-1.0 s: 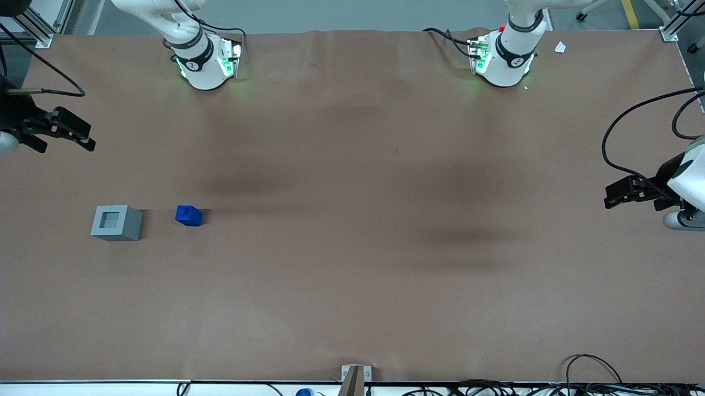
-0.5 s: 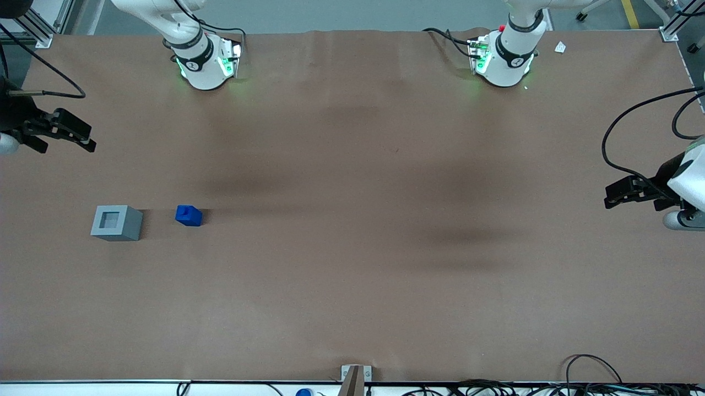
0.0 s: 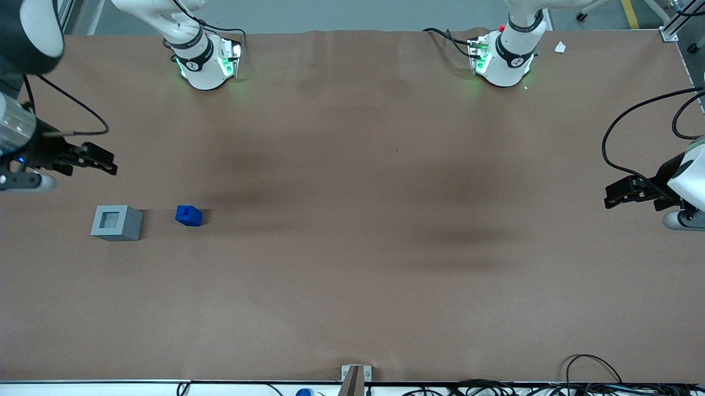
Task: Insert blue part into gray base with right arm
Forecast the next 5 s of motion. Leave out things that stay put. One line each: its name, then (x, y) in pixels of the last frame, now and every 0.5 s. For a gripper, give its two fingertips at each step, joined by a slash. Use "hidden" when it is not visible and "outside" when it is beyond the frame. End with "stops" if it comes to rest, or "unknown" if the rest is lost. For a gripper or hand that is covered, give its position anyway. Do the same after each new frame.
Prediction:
blue part: (188, 216) (188, 216) (188, 216) (188, 216) (188, 216) (187, 216) (186, 217) (162, 217) (105, 220) (82, 221) (92, 223)
gripper: (75, 173)/(114, 171) (109, 199)/(145, 197) (135, 206)/(165, 205) (151, 213)/(177, 212) (166, 213)/(191, 212) (172, 214)/(195, 213) (179, 214)/(194, 213) (154, 214)/(170, 214) (93, 216)/(110, 217) (71, 218)/(88, 219) (83, 221)/(99, 222)

